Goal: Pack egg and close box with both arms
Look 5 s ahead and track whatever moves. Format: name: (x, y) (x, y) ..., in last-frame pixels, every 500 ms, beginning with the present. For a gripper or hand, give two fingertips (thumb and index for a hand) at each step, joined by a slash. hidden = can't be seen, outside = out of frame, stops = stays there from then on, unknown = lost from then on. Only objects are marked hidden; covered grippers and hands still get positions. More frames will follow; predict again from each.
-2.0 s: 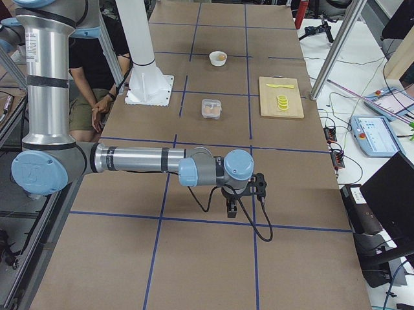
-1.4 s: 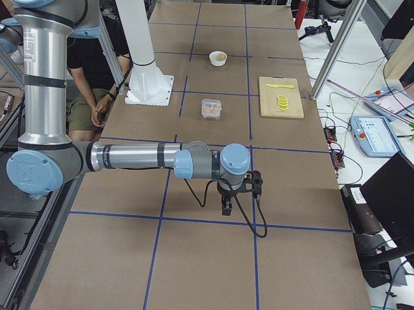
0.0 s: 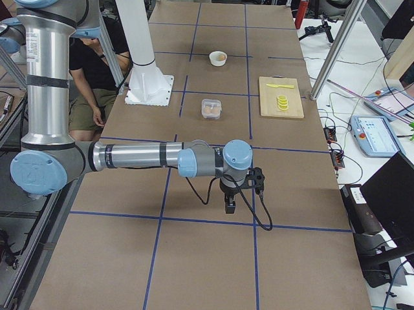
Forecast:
human hand on the left: (103, 122)/(102, 127) (103, 122)/(103, 127) (103, 121)/(103, 127) (104, 121)/(103, 127) (104, 121)/(103, 127) (105, 121)/(104, 126) (108, 114)/(107, 120) (111, 108)/(110, 114) (114, 103)/(112, 109) (110, 110)/(108, 116) (106, 117)/(104, 123)
human hand on the right: (86, 43)/(82, 39) (83, 44)/(78, 39) (80, 44)/(75, 40) (81, 44)/(77, 41) (90, 50)/(86, 48) (123, 80)/(124, 85) (118, 88)/(118, 93) (113, 96)/(112, 101) (109, 103)/(107, 108) (107, 108)/(105, 114) (105, 114)/(103, 119)
robot's left gripper: outside outside outside outside/(233, 2) (236, 15)/(229, 20) (229, 33)/(221, 38) (224, 45)/(216, 50) (224, 52)/(216, 57) (224, 53)/(216, 58) (221, 55)/(213, 60) (221, 56)/(213, 60)
robot's right gripper: (227, 188)/(228, 209) (225, 188)/(227, 210) (224, 186)/(225, 208) (223, 182)/(224, 203) (223, 177)/(227, 198) (222, 177)/(226, 197) stops

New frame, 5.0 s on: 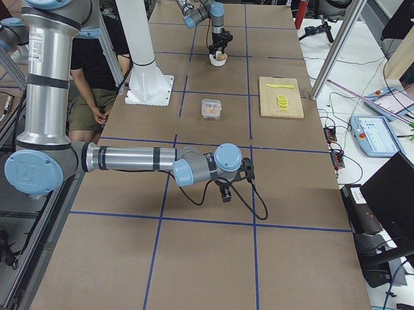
brown egg: (221, 57) (221, 57) (221, 57) (221, 57) (221, 57) (221, 57) (221, 55) (221, 52) (220, 63) (219, 76) (219, 87)
robot's left gripper: (221, 56)/(213, 60) (221, 57)/(214, 61) (221, 58)/(214, 62) (221, 58)/(214, 63) (221, 59)/(215, 63) (220, 60)/(216, 62) (220, 58)/(215, 61) (220, 53)/(215, 56) (221, 59)/(217, 62) (216, 78)/(214, 81) (214, 92)/(212, 96)
robot's right gripper: (219, 176)/(224, 197) (219, 176)/(224, 196) (219, 176)/(224, 197) (219, 176)/(224, 197) (219, 176)/(223, 197) (218, 176)/(223, 197) (219, 176)/(223, 197) (219, 176)/(223, 197) (218, 176)/(223, 196) (218, 171)/(223, 191) (217, 165)/(221, 184)

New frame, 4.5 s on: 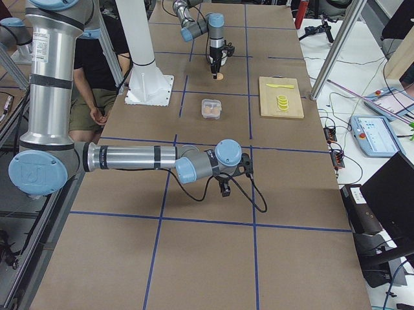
brown egg: (219, 76) (219, 87) (218, 96) (217, 97) (216, 99) (217, 104) (217, 104) (217, 104) (217, 104) (217, 104) hidden
robot's left gripper: (216, 78)/(214, 81) (214, 92)/(212, 96) (214, 97)/(213, 100) (212, 98)/(211, 101) (212, 99)/(211, 102) (213, 96)/(210, 102) (215, 90)/(213, 95) (231, 67)/(228, 73) (250, 40)/(245, 46) (255, 28)/(249, 34) (250, 12)/(244, 18)
robot's right gripper: (218, 171)/(223, 191) (217, 165)/(221, 184) (216, 165)/(220, 184) (216, 165)/(220, 184) (215, 166)/(220, 185) (215, 166)/(220, 185) (218, 159)/(220, 177) (222, 129)/(222, 145) (213, 97)/(211, 111) (214, 73)/(212, 86) (227, 82)/(224, 97)

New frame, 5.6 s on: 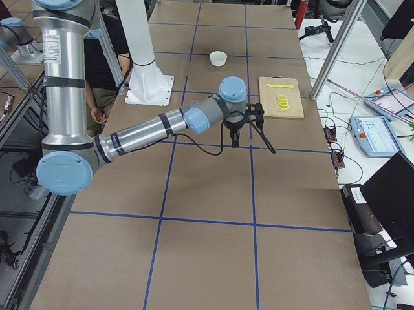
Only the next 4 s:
robot's left gripper: outside outside outside outside outside outside/(228, 0) stops
robot's right gripper: (234, 129)/(235, 148) (229, 173)/(232, 194) (226, 182)/(228, 204) (225, 183)/(226, 205) (225, 187)/(227, 209) (226, 183)/(227, 205) (226, 179)/(229, 201) stops

